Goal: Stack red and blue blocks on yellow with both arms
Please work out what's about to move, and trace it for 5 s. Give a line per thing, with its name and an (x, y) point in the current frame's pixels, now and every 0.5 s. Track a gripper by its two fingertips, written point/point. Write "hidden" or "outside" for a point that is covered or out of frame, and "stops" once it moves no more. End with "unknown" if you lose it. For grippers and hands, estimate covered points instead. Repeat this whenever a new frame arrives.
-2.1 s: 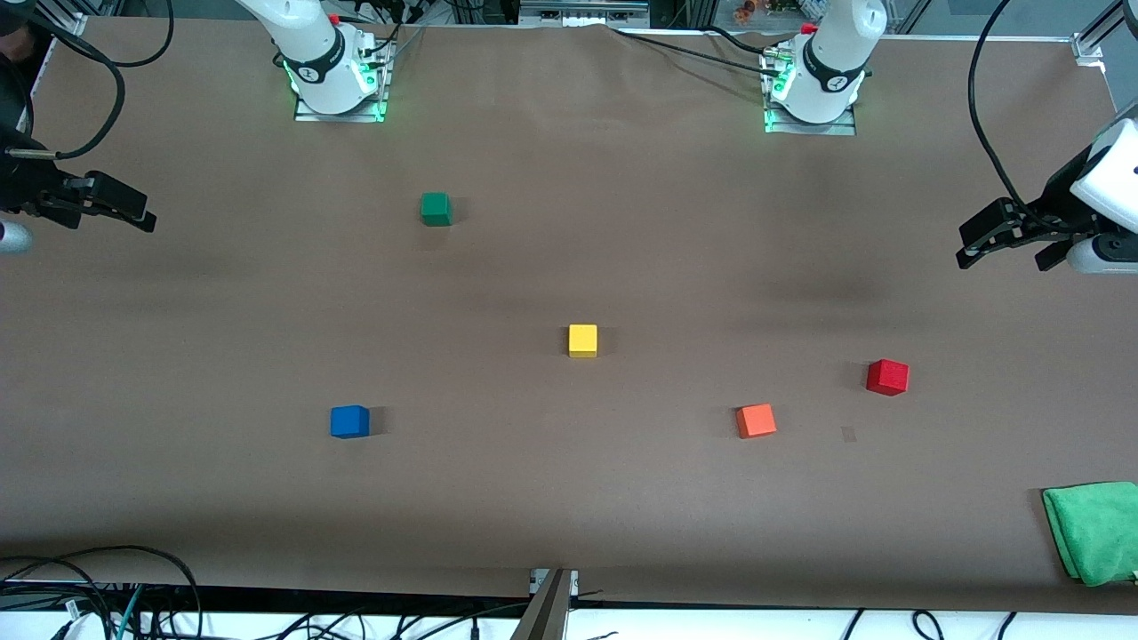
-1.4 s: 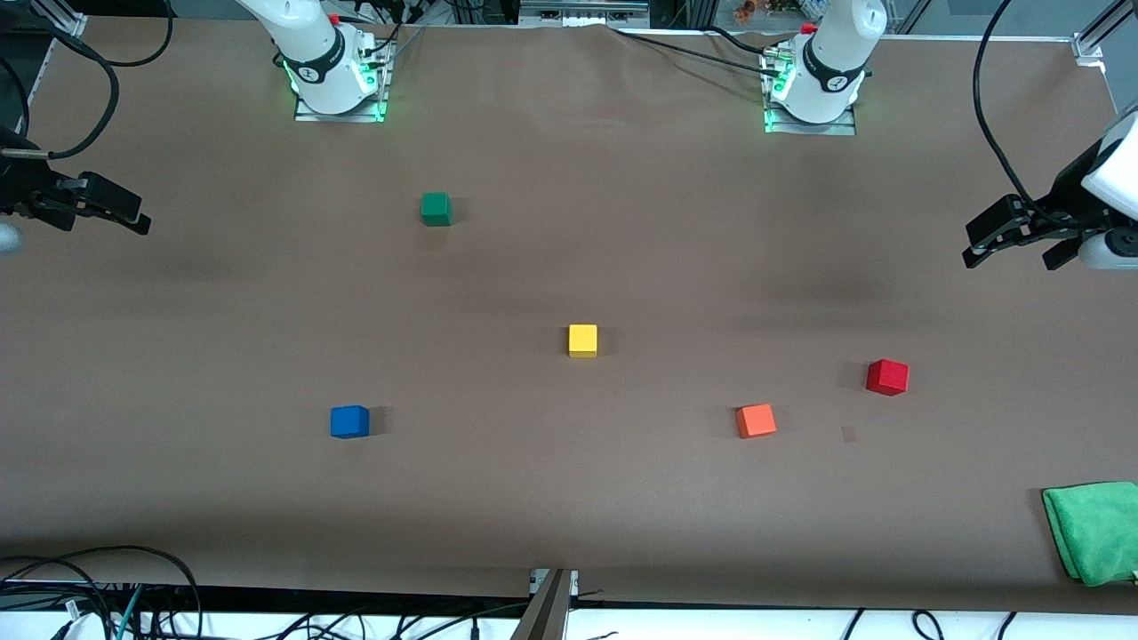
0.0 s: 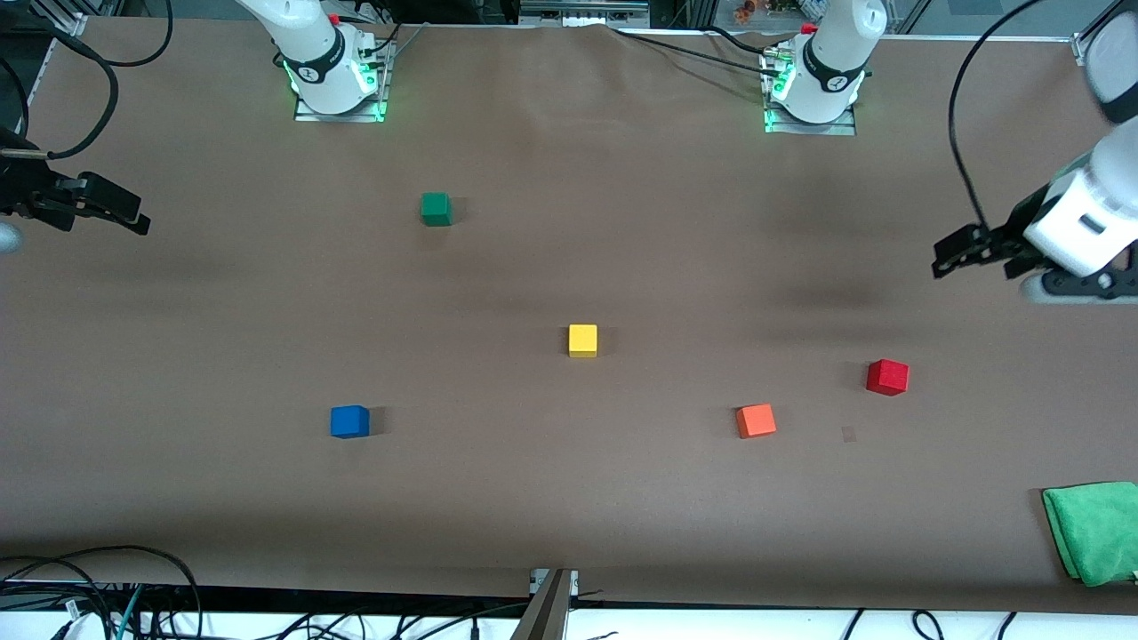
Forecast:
robot's left gripper: (937, 270)/(1004, 270) (936, 283)/(1001, 284) (935, 285)/(1000, 286) (916, 333)/(976, 335) (930, 343)/(990, 349) (904, 370)/(960, 376) (877, 355)/(926, 360) (893, 341)/(941, 350) (856, 364)/(904, 371) (870, 366)/(918, 372) (867, 373)/(914, 378)

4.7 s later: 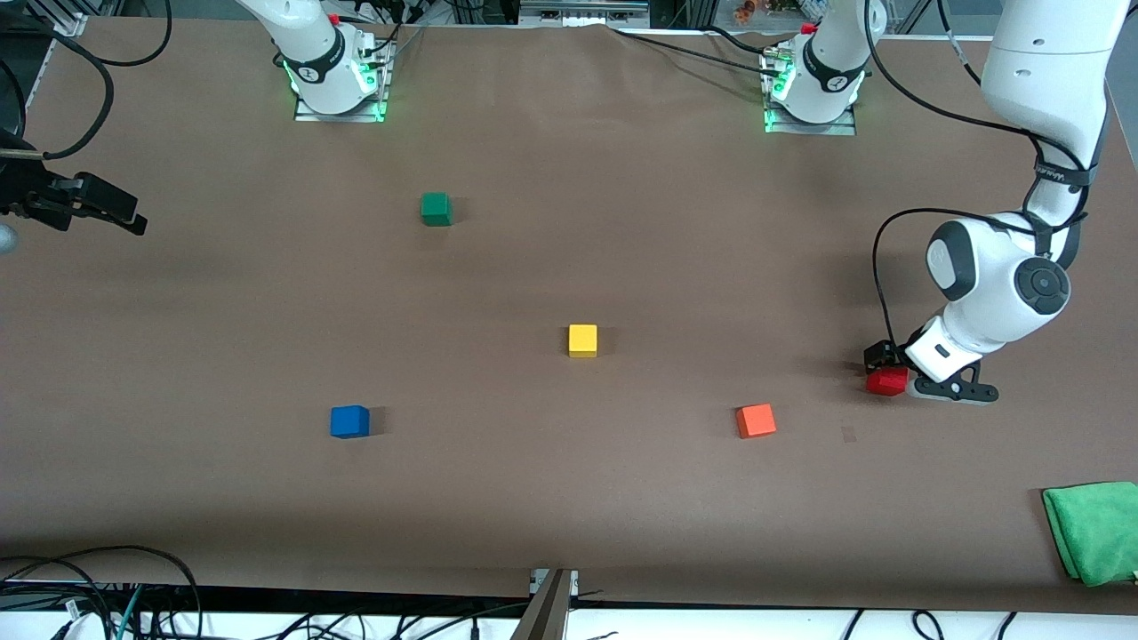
red block: (887, 377) (887, 377) (887, 377) (887, 378) (889, 373) (887, 352) (873, 340) hidden hidden (597, 328) (593, 337)
robot's left gripper: (870, 370)/(918, 376) (868, 374)/(916, 380) (867, 377)/(914, 383) (873, 382)/(906, 386) (879, 387)/(907, 390) (896, 351)/(926, 354) (802, 347)/(833, 343) (687, 327)/(715, 315) (616, 337)/(640, 321) (595, 332)/(617, 314) (587, 348)/(609, 329)

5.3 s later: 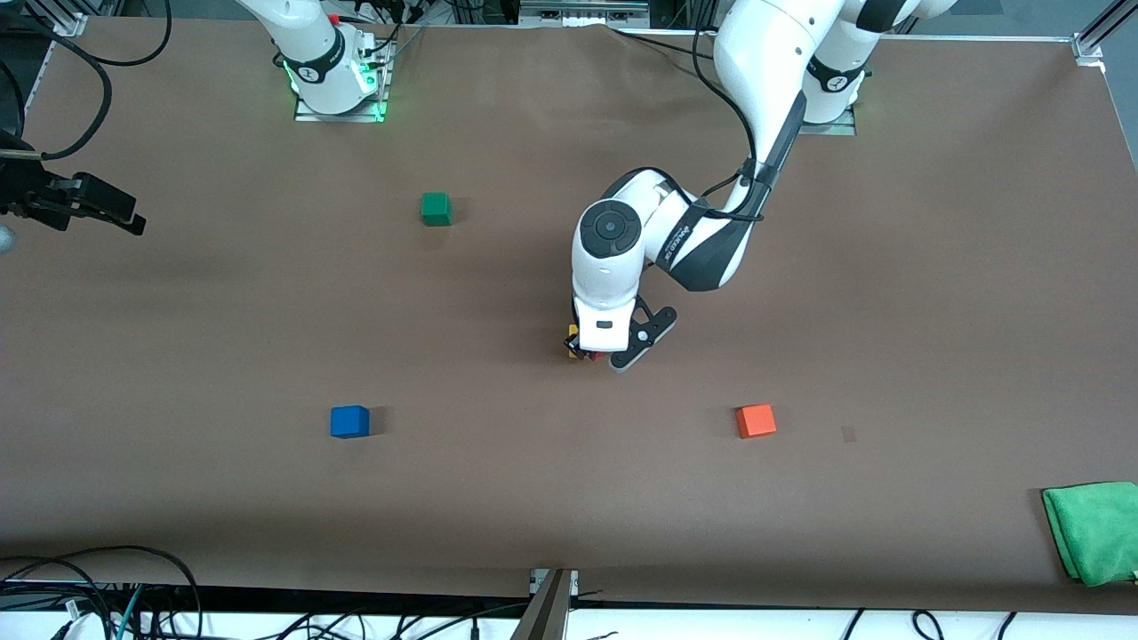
robot's left gripper: (587, 352)/(608, 333) (582, 347)/(603, 329) (577, 344)/(599, 326) (580, 346)/(601, 328) (581, 346)/(602, 328) (579, 352)/(615, 323) (569, 352)/(607, 319) (573, 340)/(613, 306) (598, 303)/(649, 275) (693, 275)/(756, 261) (821, 262)/(891, 260)
robot's right gripper: (70, 223)/(139, 228) (66, 223)/(135, 228) (64, 230)/(133, 236) (60, 236)/(129, 242) (70, 249)/(139, 252) (113, 280)/(177, 279) (183, 337)/(242, 333) (263, 388)/(316, 382) (293, 421)/(343, 414) (311, 431)/(360, 424) (323, 431)/(362, 426)

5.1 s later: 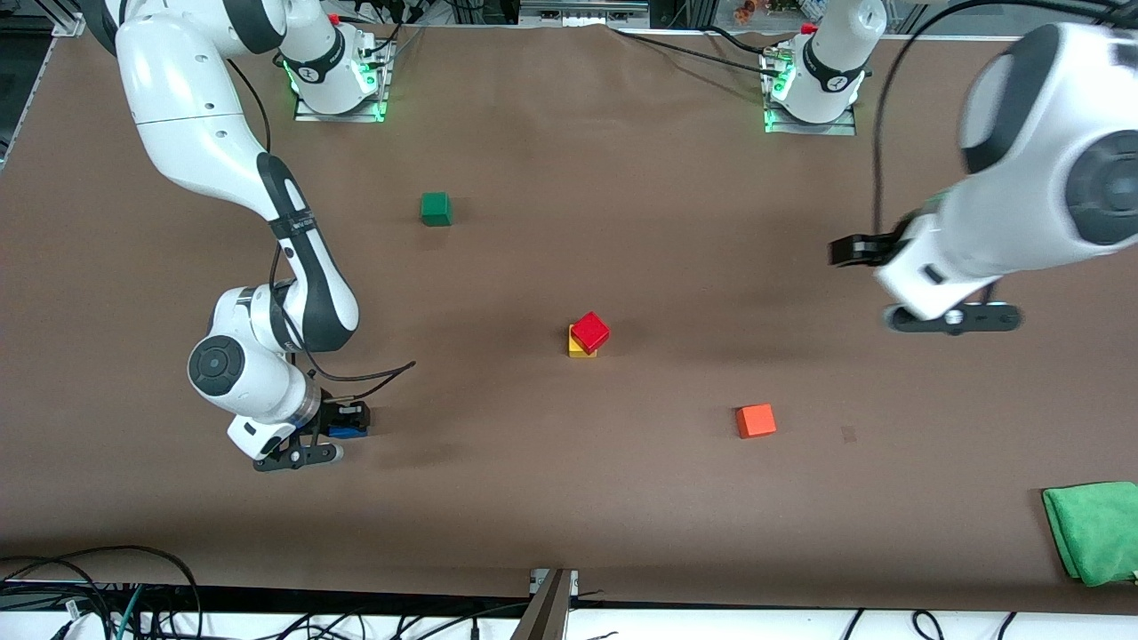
blue block: (350, 421) (365, 413) (429, 383) (533, 341) hidden hidden hidden hidden hidden (587, 324) (587, 324)
robot's left gripper: (841, 259)/(911, 257) (948, 241)/(1020, 245) (993, 248)/(1063, 256) (916, 283)/(980, 289) (929, 255)/(996, 261) (963, 225)/(1038, 231) (971, 216)/(1047, 221) (971, 224)/(1044, 228) (934, 226)/(1005, 233) (954, 236)/(1025, 241) (959, 236)/(1030, 241)
robot's right gripper: (328, 431)/(361, 426) (349, 423)/(377, 418) (399, 392)/(430, 390) (524, 340)/(556, 342) (561, 331)/(592, 334) (572, 331)/(602, 333) (571, 331)/(602, 333) (573, 329)/(603, 331) (569, 330)/(603, 333) (556, 327)/(607, 333) (446, 346)/(503, 366)

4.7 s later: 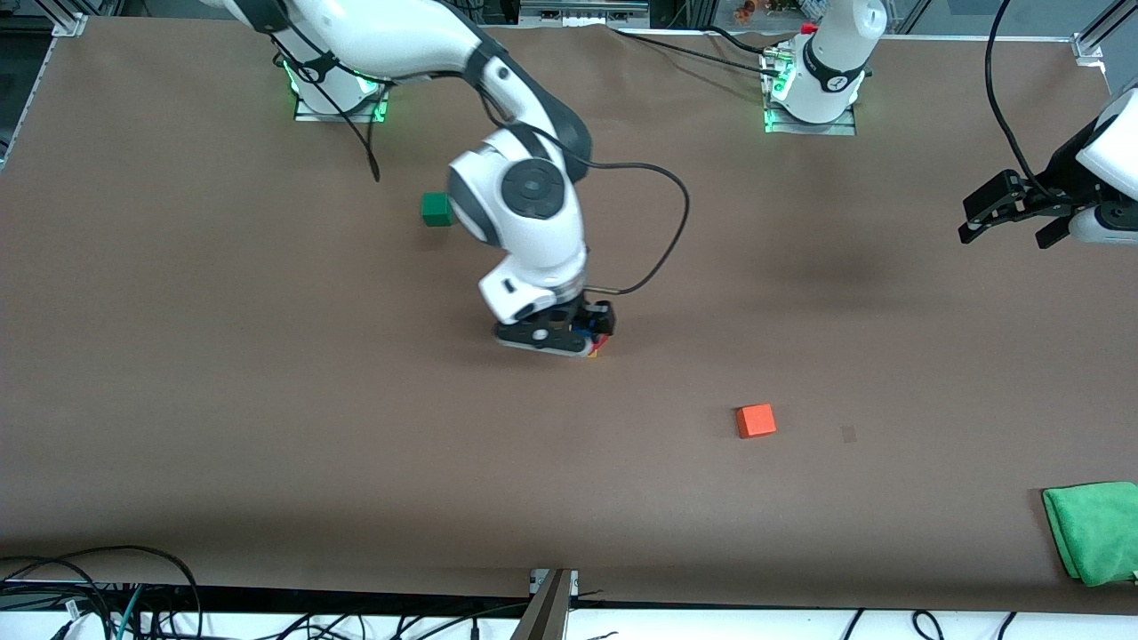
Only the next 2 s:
robot's right gripper: (538, 330)/(592, 339) (394, 339)/(451, 362) (269, 298)/(327, 322) (144, 215)/(204, 231) (125, 212)/(188, 219)

